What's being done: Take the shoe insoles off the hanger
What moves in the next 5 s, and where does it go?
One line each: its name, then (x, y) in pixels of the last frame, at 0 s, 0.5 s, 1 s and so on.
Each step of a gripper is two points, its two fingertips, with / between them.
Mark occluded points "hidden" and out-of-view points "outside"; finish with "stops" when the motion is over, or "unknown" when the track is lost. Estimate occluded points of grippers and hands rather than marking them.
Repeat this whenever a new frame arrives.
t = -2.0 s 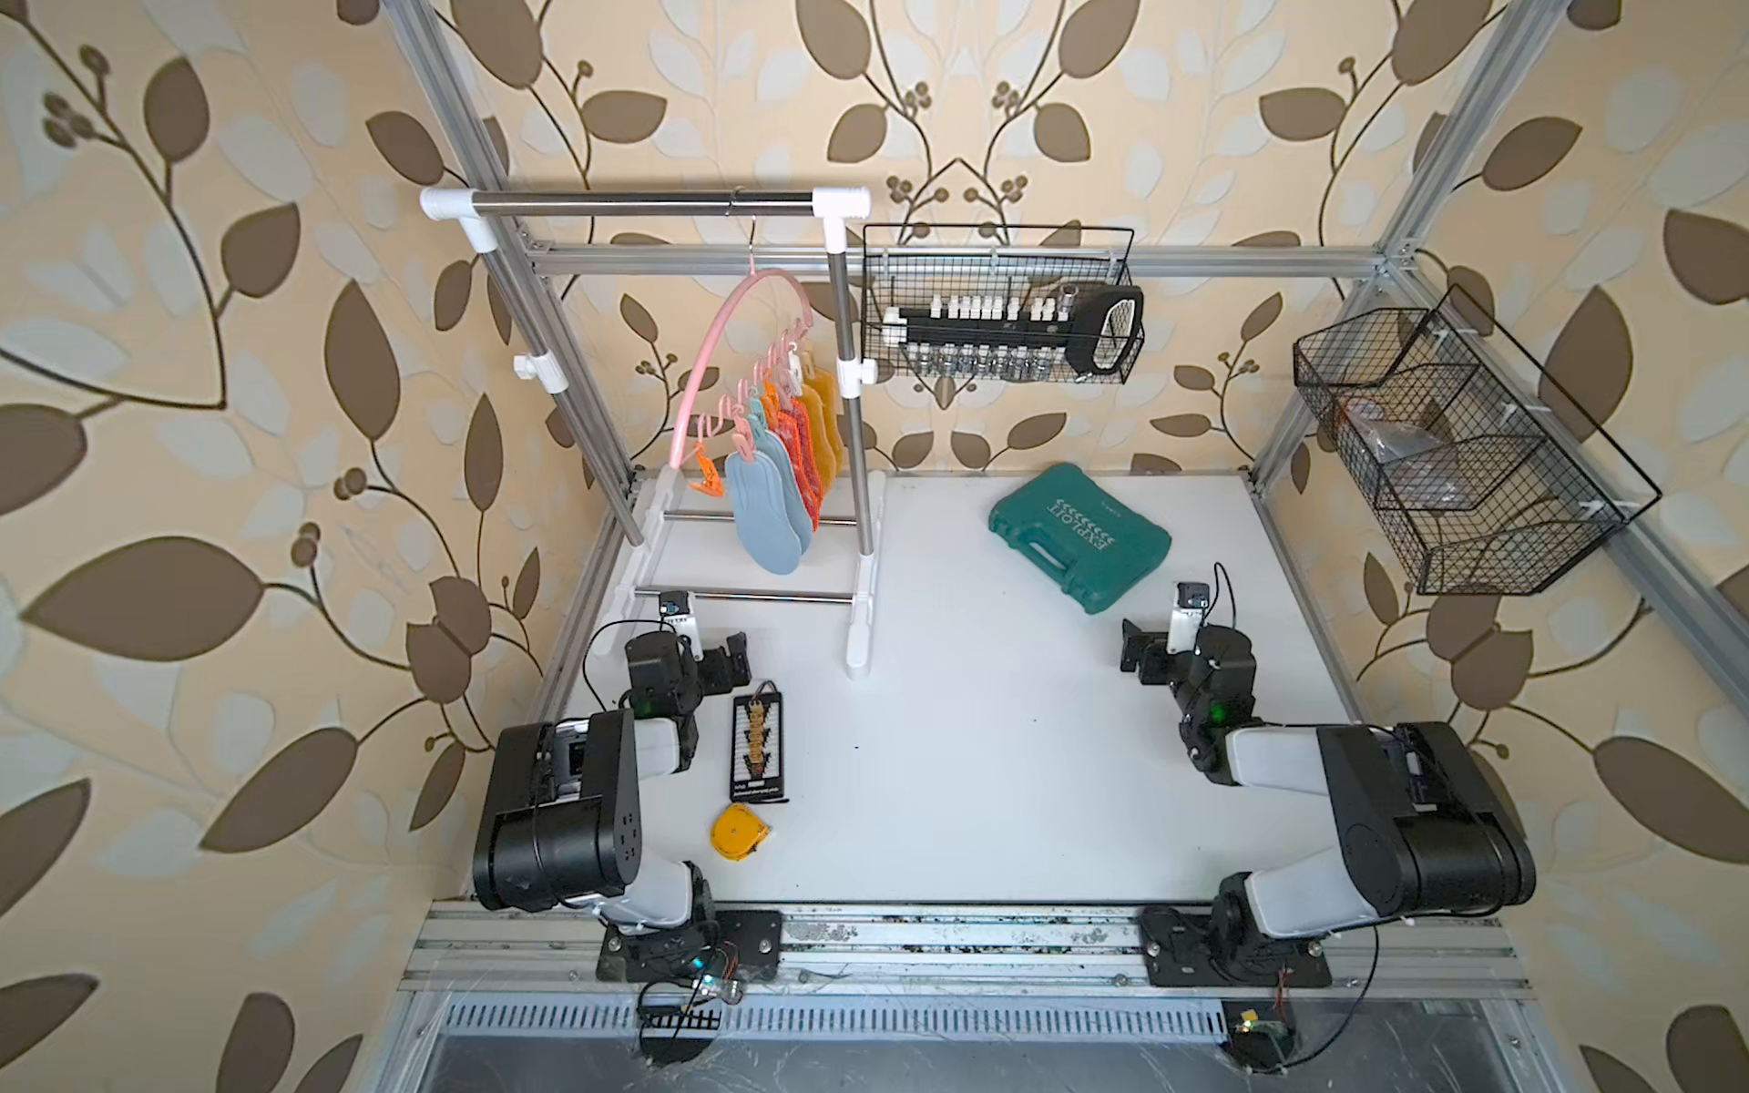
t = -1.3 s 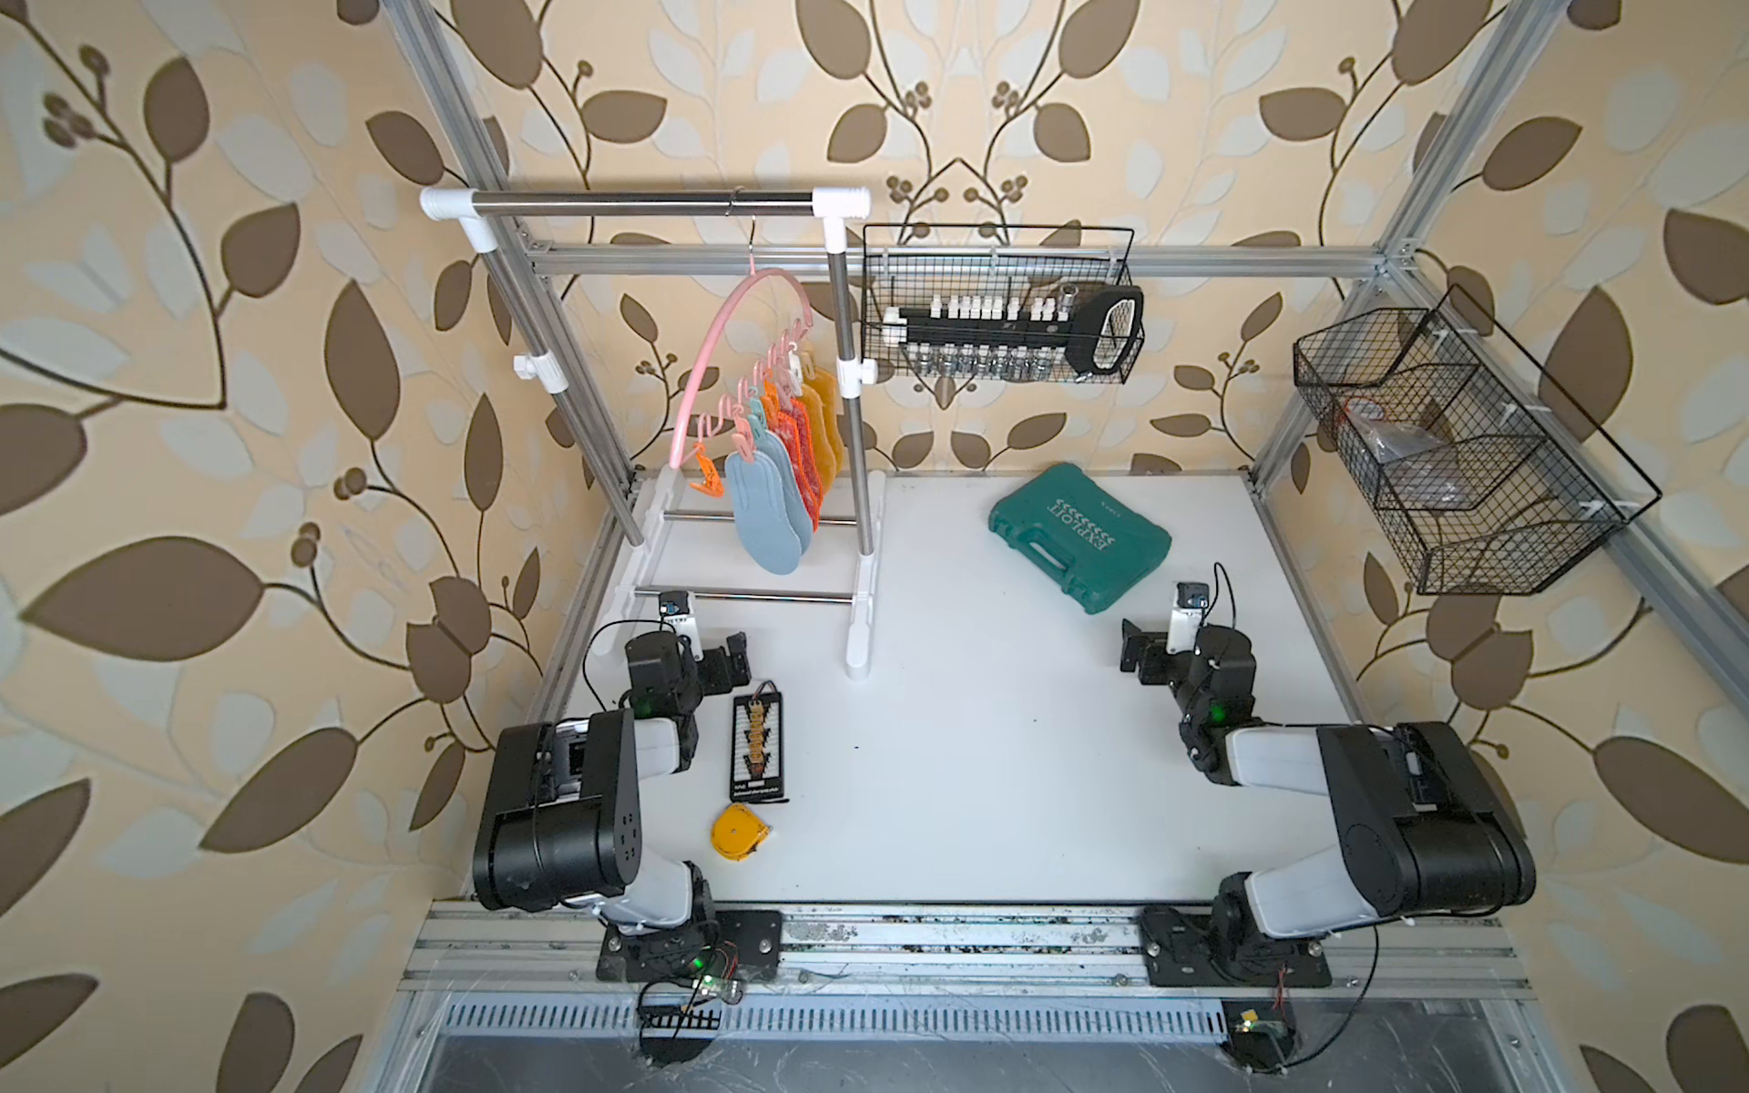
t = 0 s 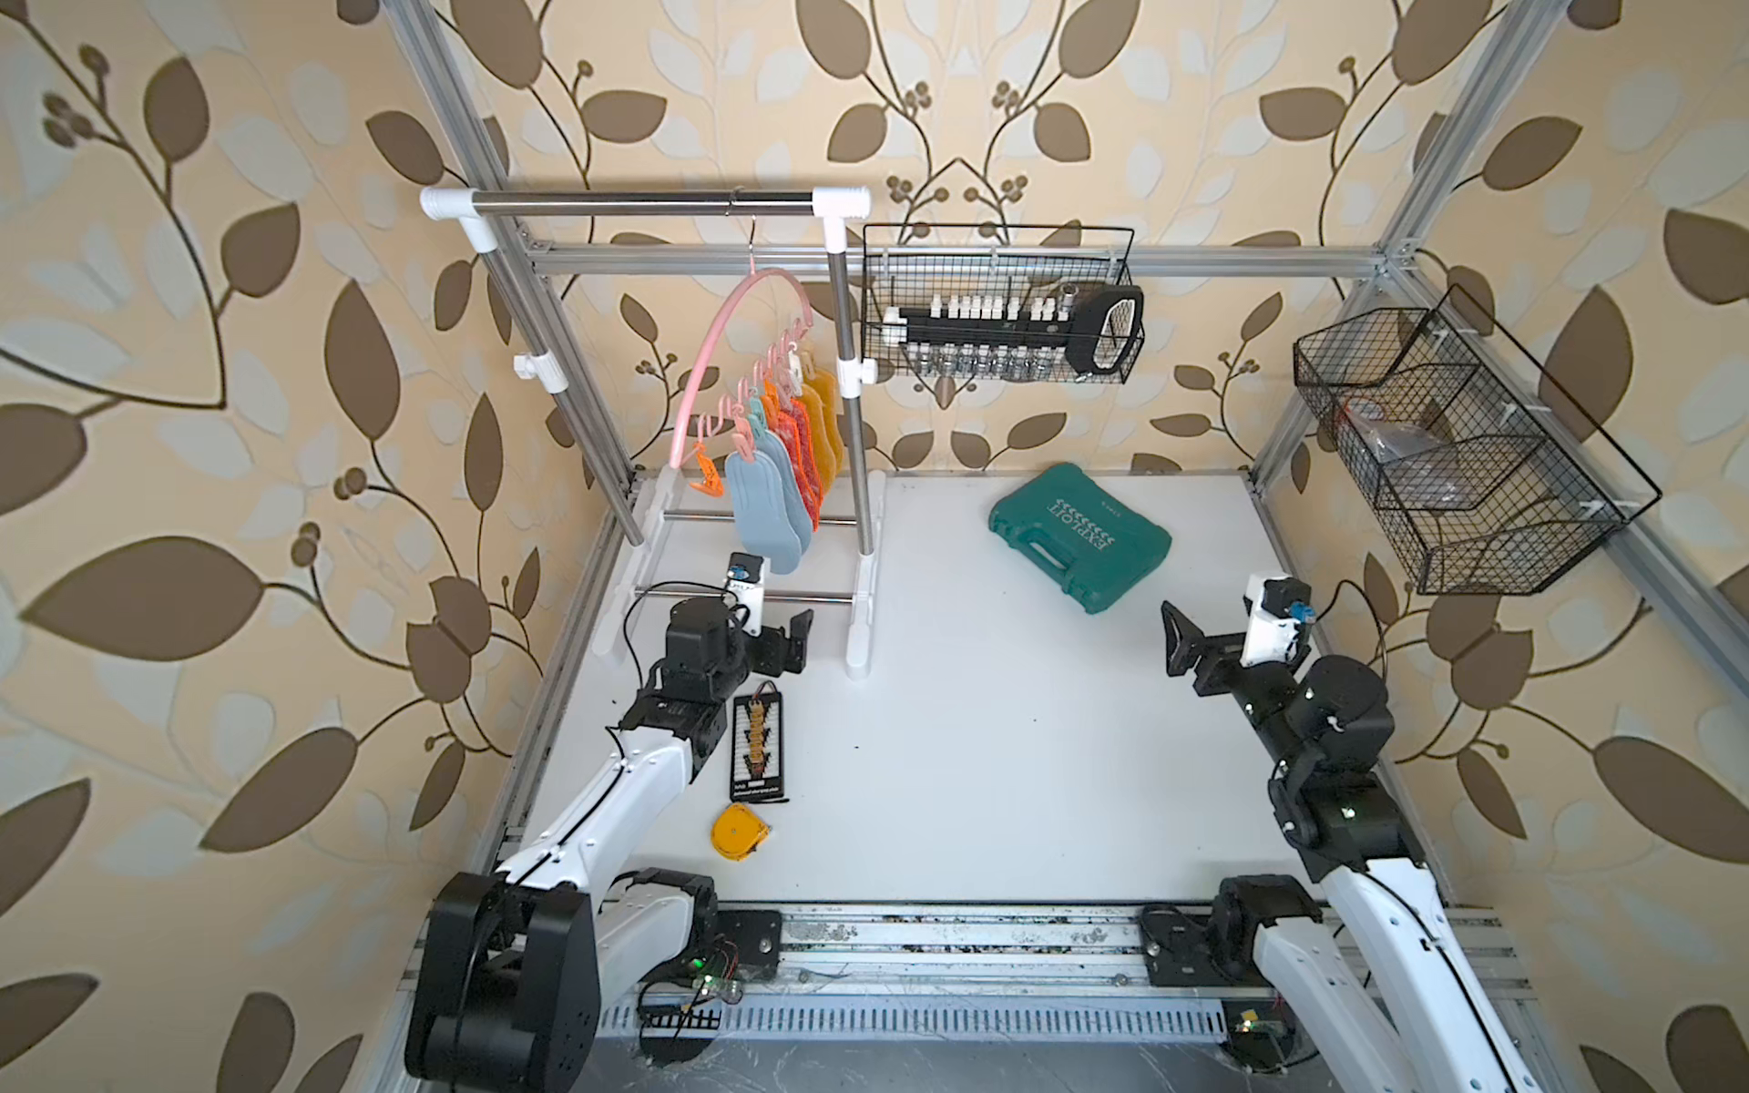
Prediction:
metal clothes rack: (705, 424) (705, 424) (705, 424) (705, 424) (705, 424) (706, 425) (713, 434) (743, 447) (796, 454) (847, 460) (874, 464)
pink clip hanger: (743, 361) (743, 361) (743, 361) (743, 361) (743, 361) (744, 361) (750, 367) (787, 384) (885, 393) (958, 395) (990, 403)
blue insole: (760, 511) (760, 511) (760, 511) (760, 511) (760, 511) (760, 511) (767, 516) (803, 540) (895, 546) (970, 546) (1005, 557)
blue insole: (782, 489) (782, 489) (782, 489) (782, 489) (782, 489) (782, 489) (785, 494) (814, 515) (883, 524) (938, 526) (967, 538)
robot's left gripper: (744, 602)/(810, 616) (737, 655)/(806, 653) (712, 715)/(777, 678) (702, 734)/(769, 695) (695, 739)/(763, 698) (697, 741)/(764, 700) (699, 738)/(766, 698) (704, 734)/(771, 695) (709, 733)/(775, 694) (713, 733)/(778, 694) (726, 726)/(789, 688)
robot's right gripper: (1166, 606)/(1242, 597) (1162, 645)/(1214, 677) (1027, 697)/(1081, 693) (894, 672)/(950, 658) (827, 649)/(877, 636) (842, 642)/(880, 637) (871, 648)/(891, 647) (894, 673)/(915, 674) (932, 690)/(953, 692) (971, 705)/(993, 708) (1010, 725)/(1032, 728)

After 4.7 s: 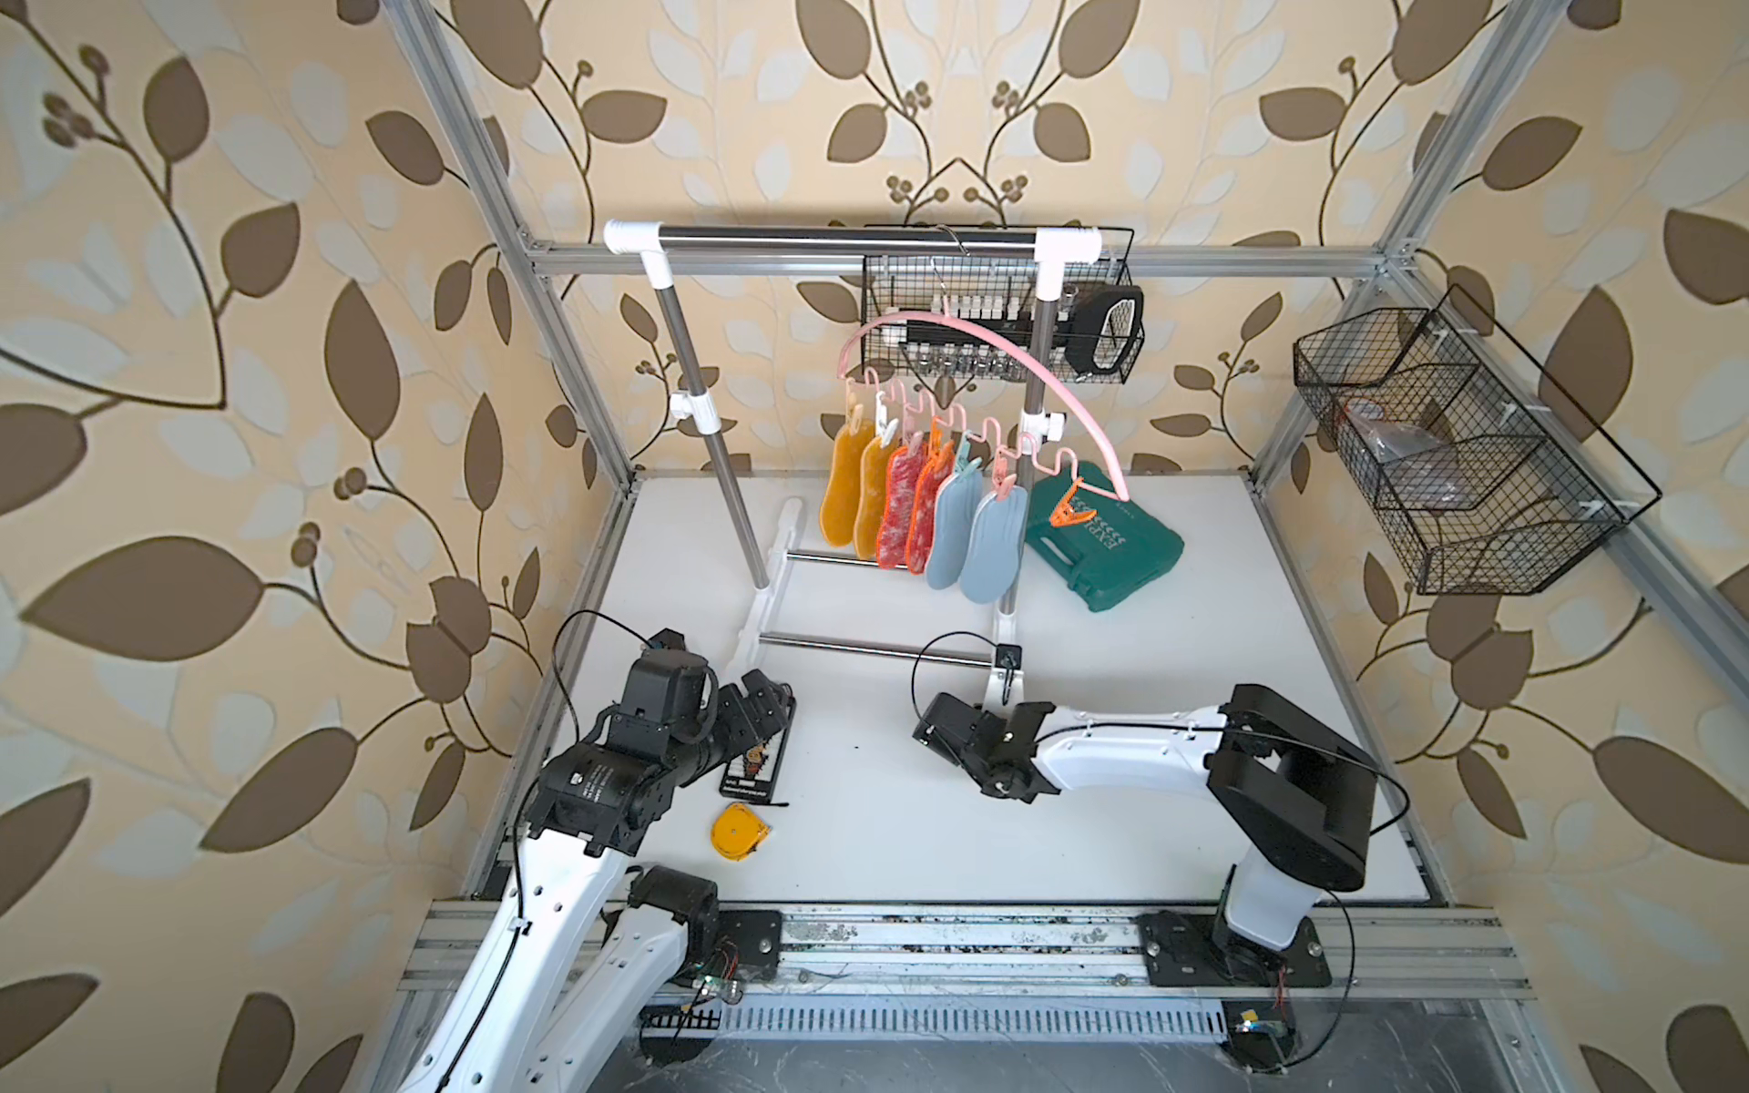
pink clip hanger: (981, 393) (997, 409) (995, 424) (988, 434) (978, 437) (965, 437) (951, 434) (938, 427) (931, 420) (927, 418) (932, 438)
blue insole: (995, 544) (1012, 565) (987, 579) (978, 589) (973, 594) (951, 595) (928, 585) (906, 565) (894, 574) (907, 590) (933, 624)
blue insole: (957, 525) (974, 546) (968, 556) (963, 566) (966, 573) (969, 575) (956, 567) (931, 548) (937, 552) (935, 550) (943, 567)
robot's left gripper: (718, 735)/(782, 696) (734, 723)/(796, 685) (740, 719)/(802, 683) (760, 696)/(820, 667) (774, 686)/(831, 660) (785, 682)/(841, 659) (779, 693)/(836, 670) (779, 699)/(835, 677) (780, 701)/(837, 678) (785, 702)/(841, 680) (833, 673)/(876, 660)
robot's right gripper: (992, 715)/(1014, 718) (1010, 726)/(1031, 728) (1004, 711)/(1041, 711) (1010, 731)/(1060, 722) (1023, 736)/(1069, 699) (979, 704)/(1026, 649) (943, 644)/(977, 599) (917, 617)/(941, 582) (898, 589)/(927, 559) (899, 567)/(901, 564) (924, 596)/(926, 594)

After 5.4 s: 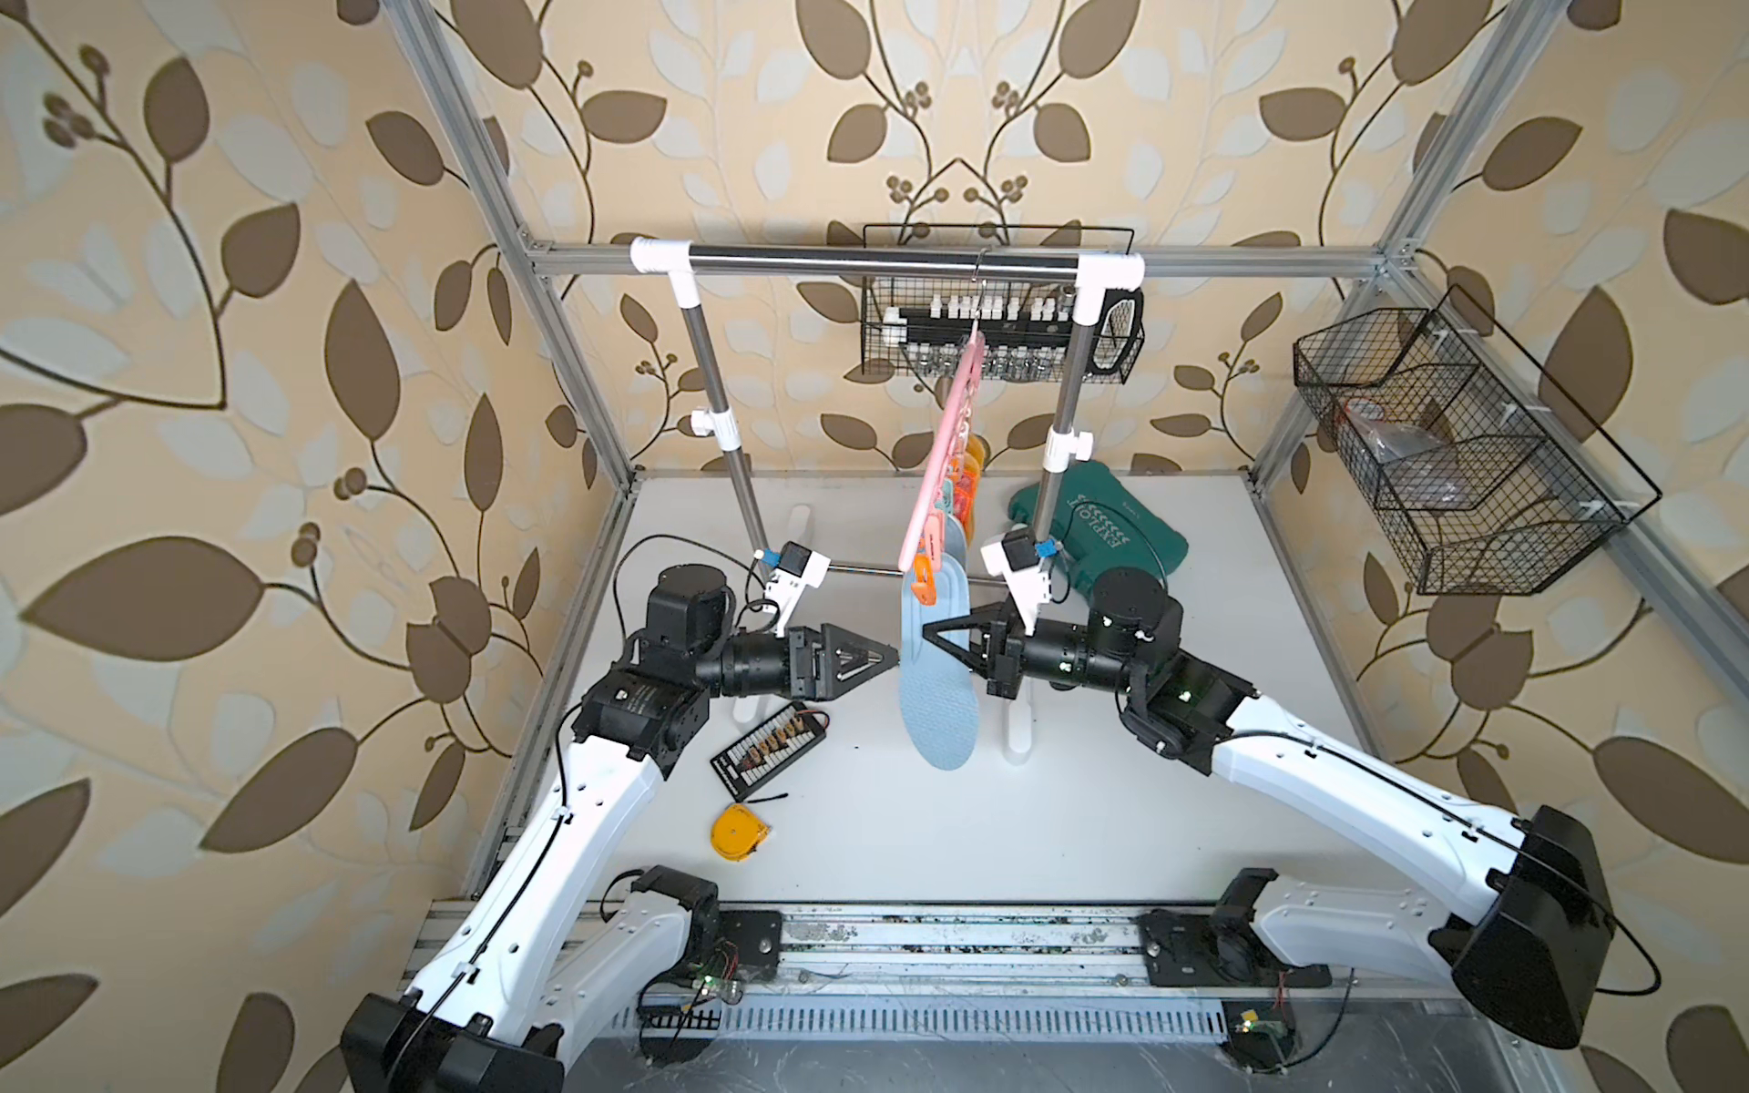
pink clip hanger: (946, 440) (946, 432) (939, 437) (951, 445) (954, 445) (959, 443) (964, 443) (973, 442) (978, 439) (989, 432) (1000, 435)
blue insole: (937, 661) (926, 669) (931, 678) (937, 689) (943, 691) (935, 702) (933, 707) (941, 706) (955, 710) stops
robot's left gripper: (867, 656)/(895, 655) (912, 679)/(928, 683) (922, 682)/(924, 683) (931, 695)/(933, 696) (935, 697)/(937, 698) (929, 708)/(932, 708) (927, 713)/(930, 713) (932, 710)/(935, 710) (950, 717)/(953, 717) stops
robot's right gripper: (925, 630)/(927, 628) (915, 633)/(916, 632) (912, 626)/(921, 616) (932, 568)/(943, 548) (926, 543)/(928, 537) (927, 541)/(930, 534) (946, 592)/(958, 583) (975, 664)/(989, 658) (961, 663)/(965, 663) (952, 666)/(956, 664) (949, 681)/(950, 681)

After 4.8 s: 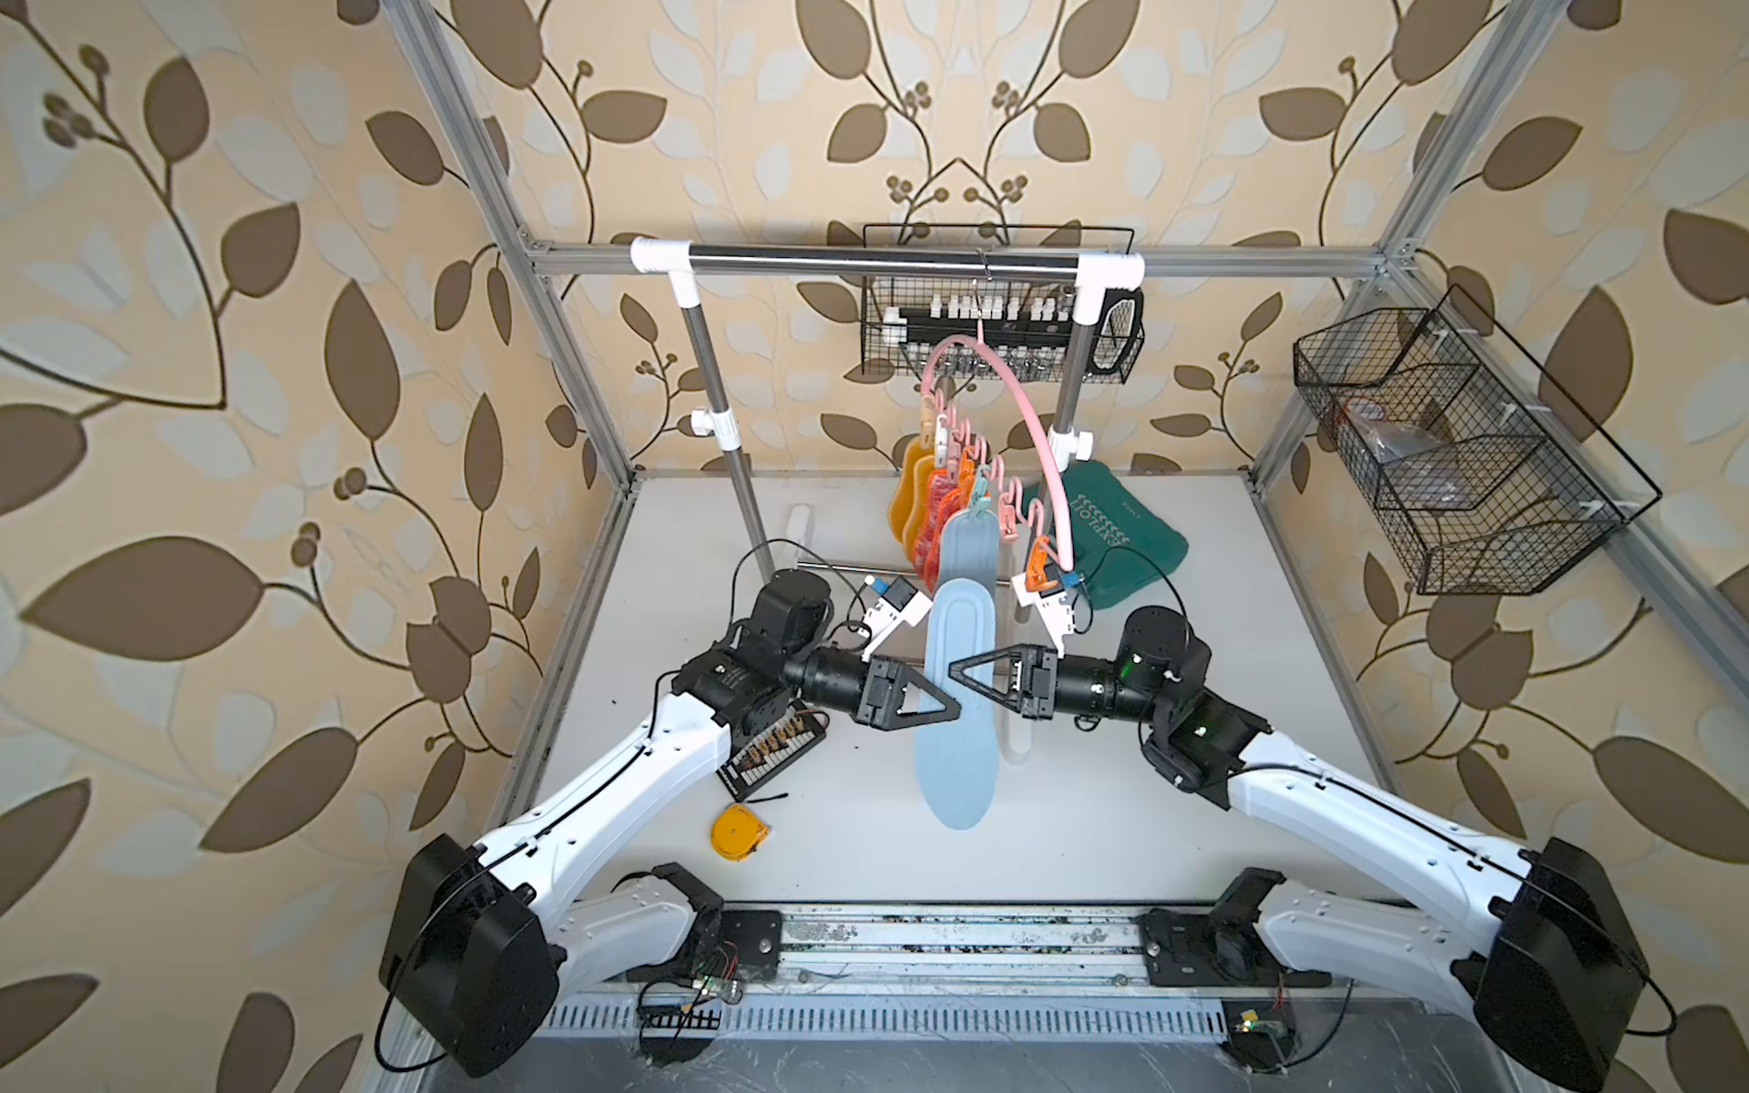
blue insole: (959, 702) (970, 730) (962, 795) (945, 812) (918, 795) (877, 793) stops
robot's left gripper: (954, 710)/(959, 711) (909, 697)/(949, 705) (805, 676)/(874, 675) (783, 689)/(855, 685) (777, 689)/(849, 683) (764, 692)/(838, 682) (761, 694)/(834, 683) (761, 700)/(834, 688) (792, 704)/(860, 695) (842, 672)/(898, 678) (888, 642)/(935, 663)
robot's right gripper: (951, 671)/(951, 671) (961, 701)/(962, 700) (942, 766)/(944, 766) (931, 784)/(933, 783) (906, 766)/(908, 766) (868, 764)/(872, 765) (850, 764)/(865, 768) (883, 761)/(906, 766) (922, 739)/(953, 740) (1011, 704)/(1042, 695) (1052, 730)/(1092, 710)

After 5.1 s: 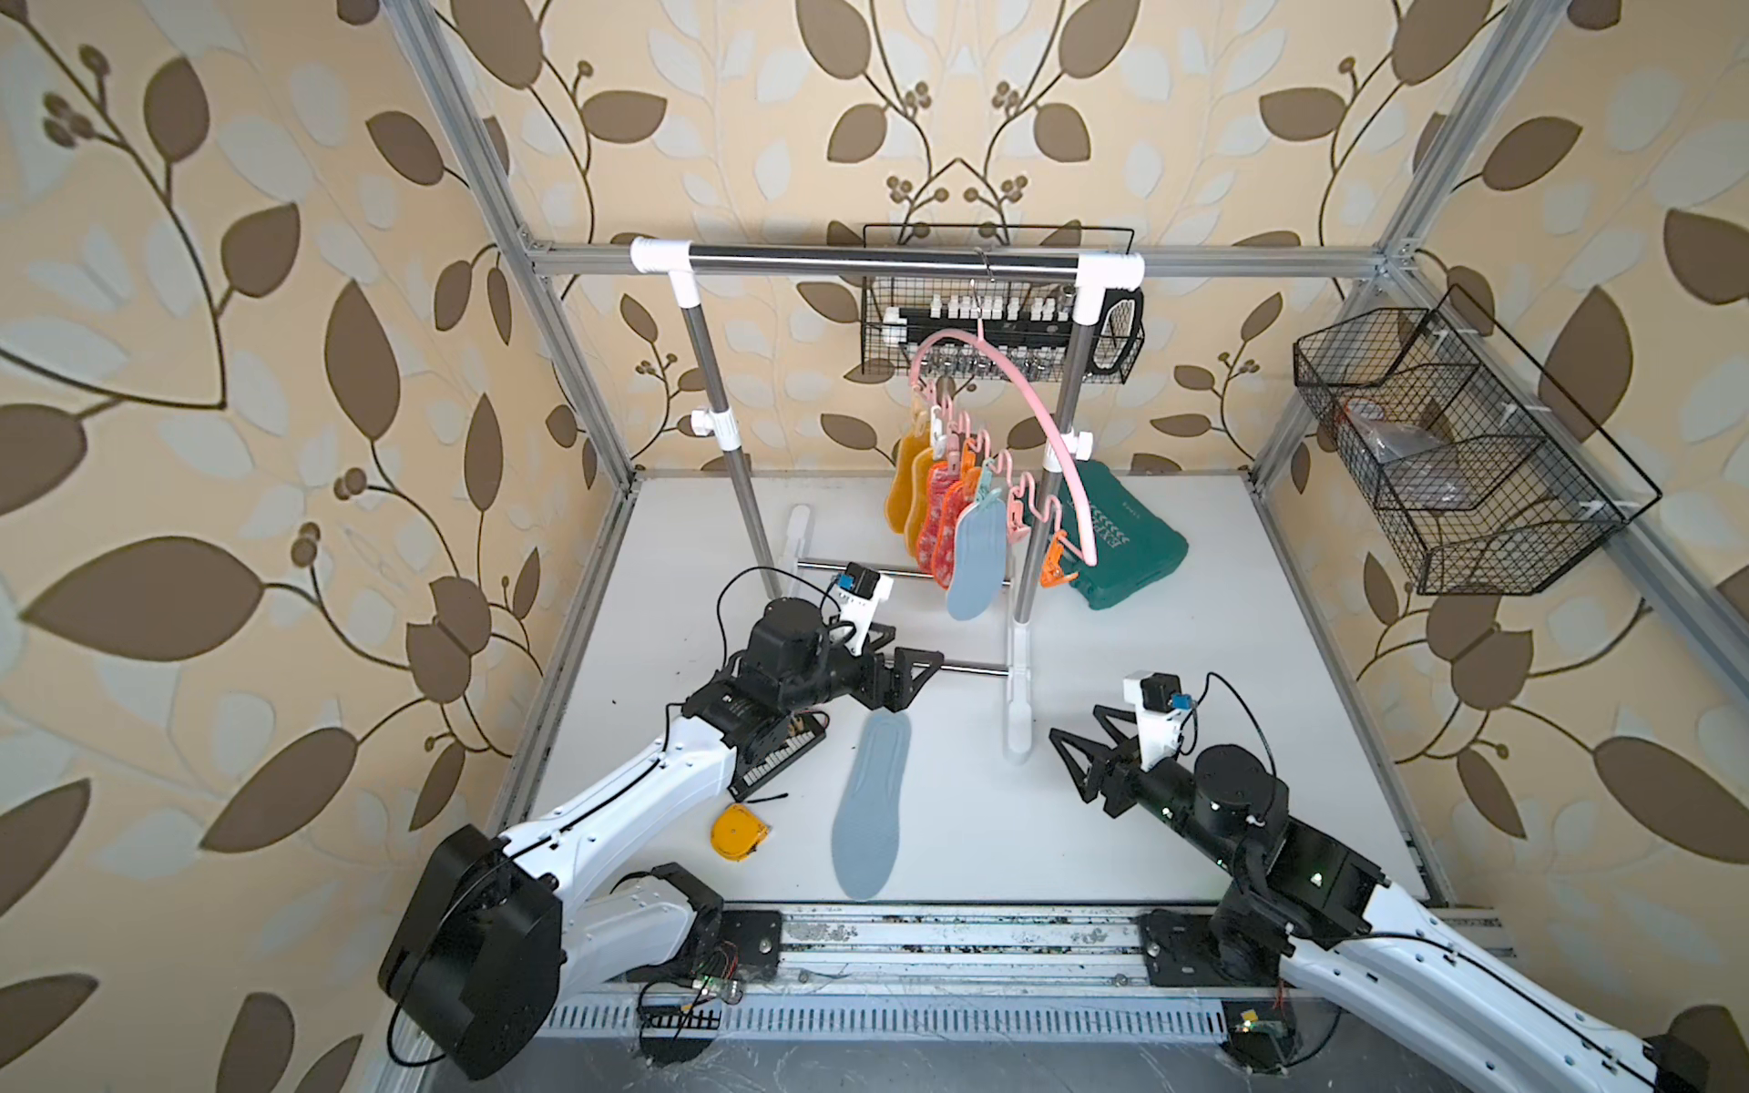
pink clip hanger: (1003, 432) (997, 434) (999, 432) (1017, 423) (1020, 420) (1023, 420) (1024, 420) (1016, 419) (1001, 428) (987, 437) (932, 437)
blue insole: (978, 557) (976, 559) (991, 553) (1000, 547) (1010, 548) (1031, 554) (1046, 559) (1027, 564) (1005, 581) (984, 598) (943, 628)
robot's left gripper: (895, 634)/(940, 659) (935, 572)/(978, 617) (968, 563)/(995, 602) (979, 560)/(1005, 597) (989, 559)/(1014, 601) (1002, 561)/(1024, 604) (1026, 565)/(1045, 609) (1014, 564)/(1040, 611) (1011, 551)/(1028, 573) (990, 588)/(992, 591) (952, 627)/(955, 631)
robot's right gripper: (1053, 733)/(1093, 713) (1052, 737)/(1090, 715) (1052, 737)/(1089, 714) (1044, 736)/(1080, 714) (1040, 737)/(1076, 715) (1037, 734)/(1072, 712) (1036, 733)/(1070, 711) (1034, 733)/(1068, 712) (1034, 730)/(1067, 711) (1023, 741)/(1058, 714) (999, 713)/(1012, 666)

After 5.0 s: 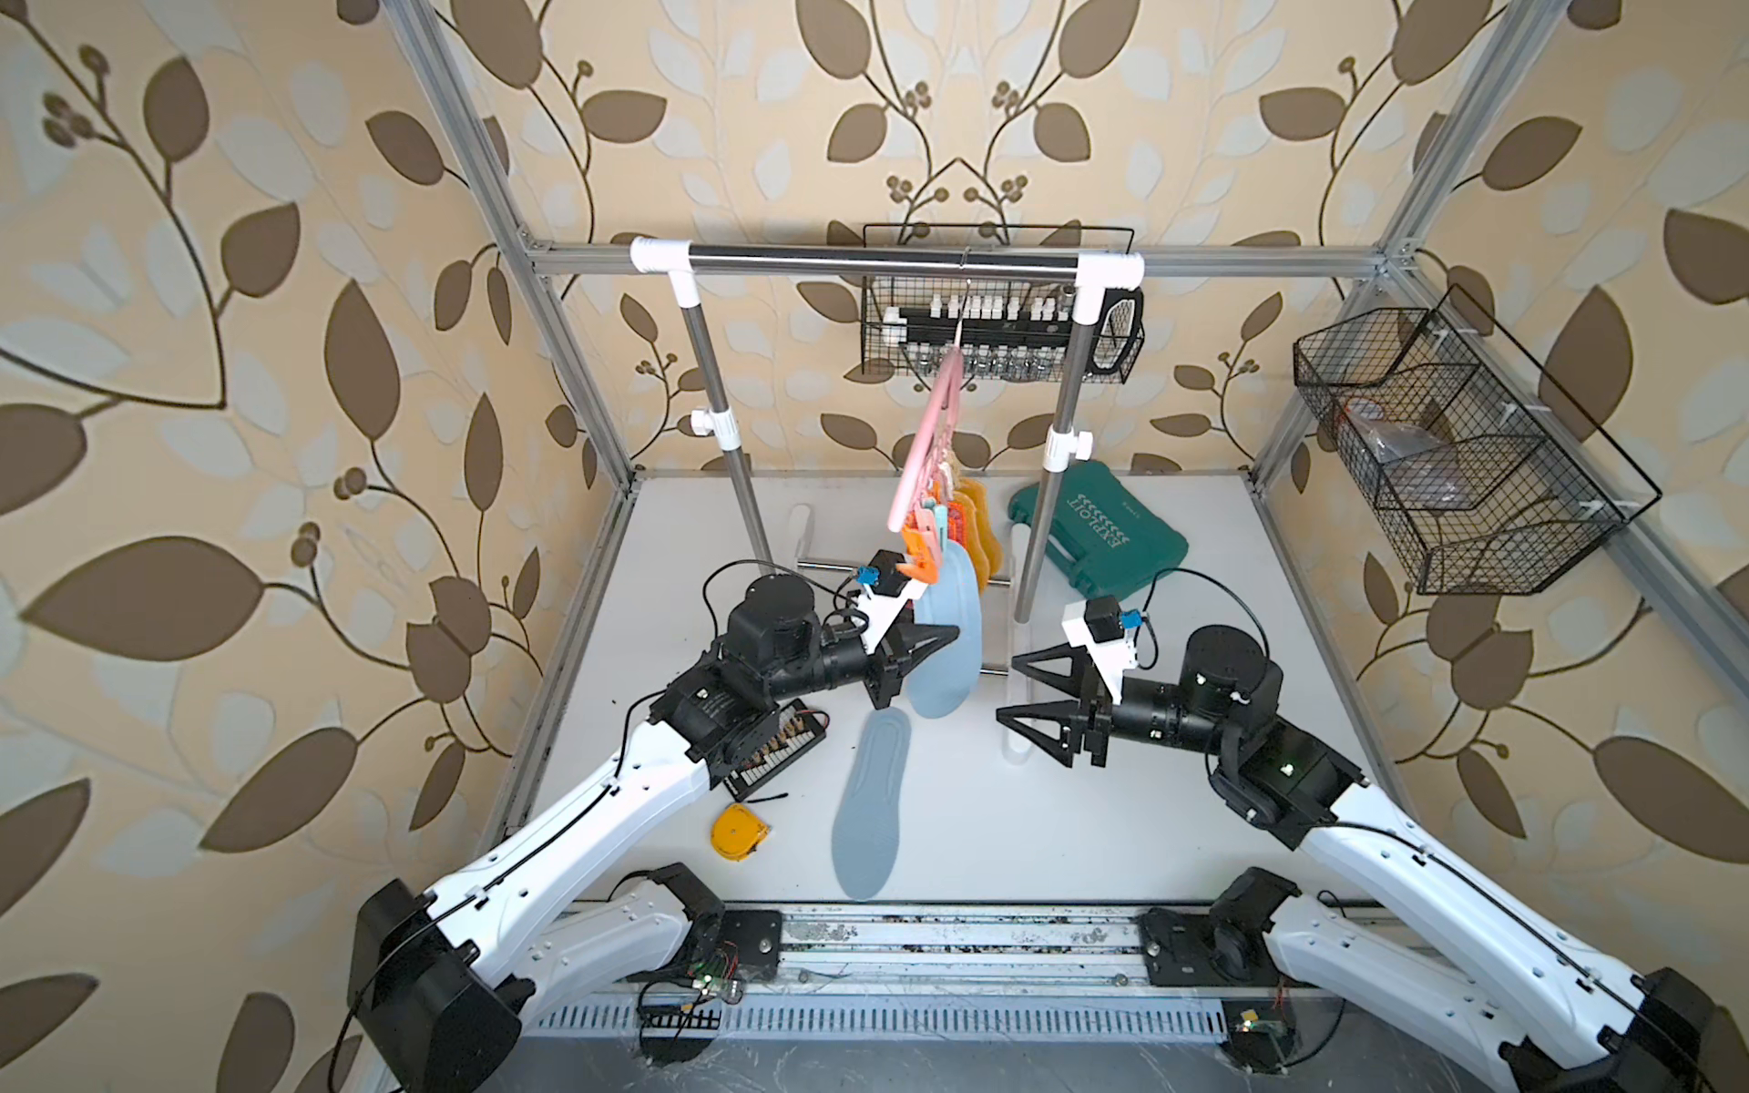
pink clip hanger: (932, 437) (951, 451) (961, 454) (971, 454) (967, 456) (973, 461) (983, 467) (979, 472) (966, 480) (961, 473) (980, 468)
blue insole: (943, 628) (943, 645) (953, 655) (959, 661) (959, 661) (959, 663) (959, 669) (959, 672) (959, 672) (948, 703) (933, 726)
robot's left gripper: (952, 627)/(955, 631) (955, 646)/(957, 650) (965, 653)/(967, 656) (974, 655)/(975, 659) (975, 655)/(976, 659) (973, 660)/(974, 664) (973, 668)/(974, 672) (975, 669)/(976, 673) (975, 670)/(976, 673) (967, 684)/(968, 688) (942, 712)/(943, 715)
robot's right gripper: (999, 713)/(1012, 666) (988, 625)/(995, 591) (970, 580)/(966, 557) (967, 552)/(960, 537) (967, 554)/(957, 536) (1001, 544)/(990, 523) (995, 535)/(989, 521) (977, 547)/(971, 537) stops

